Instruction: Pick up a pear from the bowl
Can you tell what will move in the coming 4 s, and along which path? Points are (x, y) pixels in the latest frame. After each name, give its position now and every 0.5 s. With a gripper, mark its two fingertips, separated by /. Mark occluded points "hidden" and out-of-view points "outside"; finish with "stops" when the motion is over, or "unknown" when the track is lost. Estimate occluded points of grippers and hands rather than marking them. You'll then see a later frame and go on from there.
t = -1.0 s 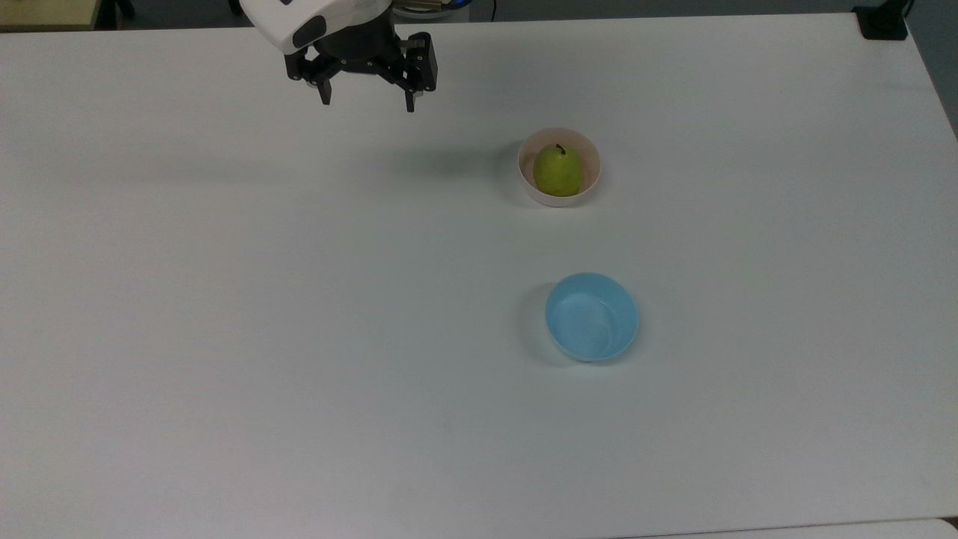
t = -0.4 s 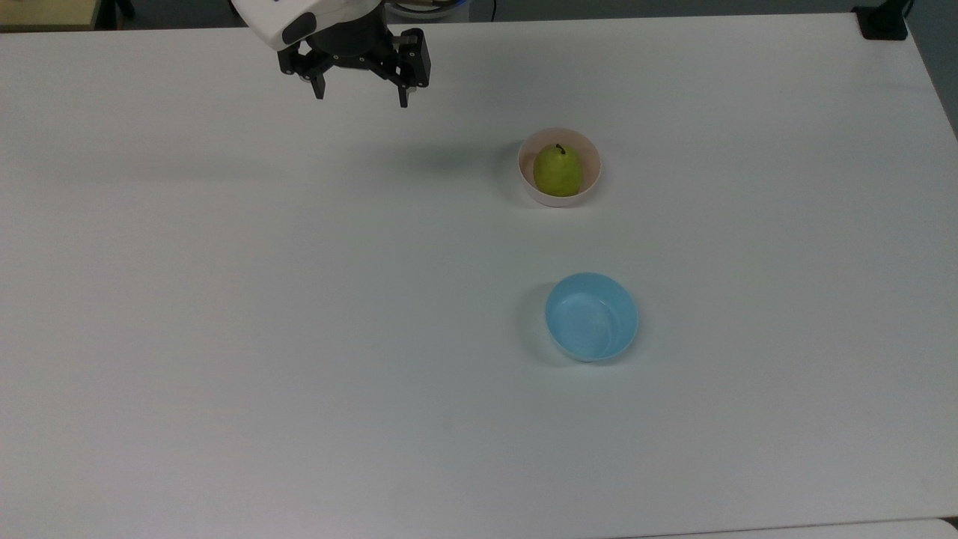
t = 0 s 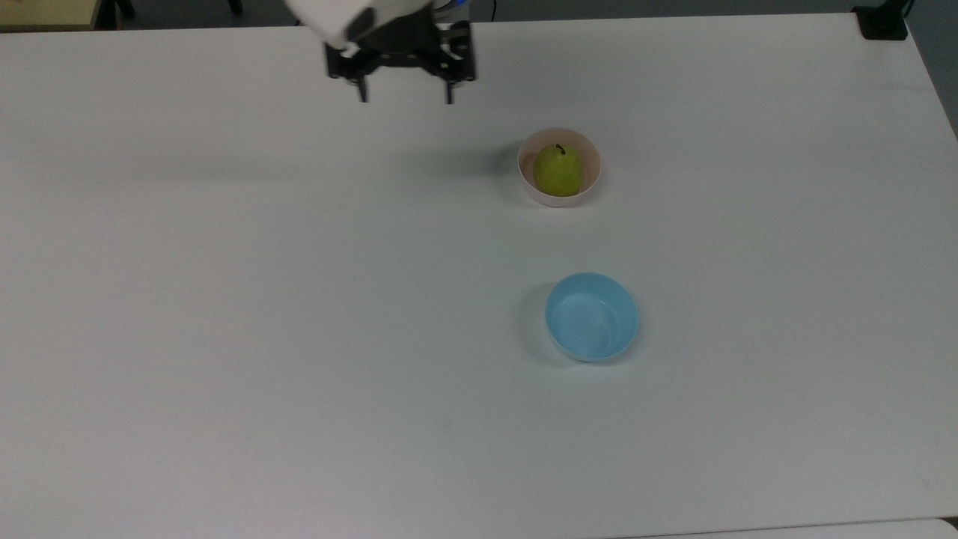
green pear: (558, 171) (558, 171) (558, 171) (558, 171) (561, 166) (520, 162) (435, 176) (406, 204) (409, 217)
gripper: (373, 95)/(449, 97) (491, 111)/(562, 99) (532, 146)/(591, 130) (540, 173)/(593, 156) (545, 173)/(585, 160) (514, 153)/(561, 143) (384, 169)/(434, 164) (386, 208)/(431, 202) (369, 202)/(434, 194)

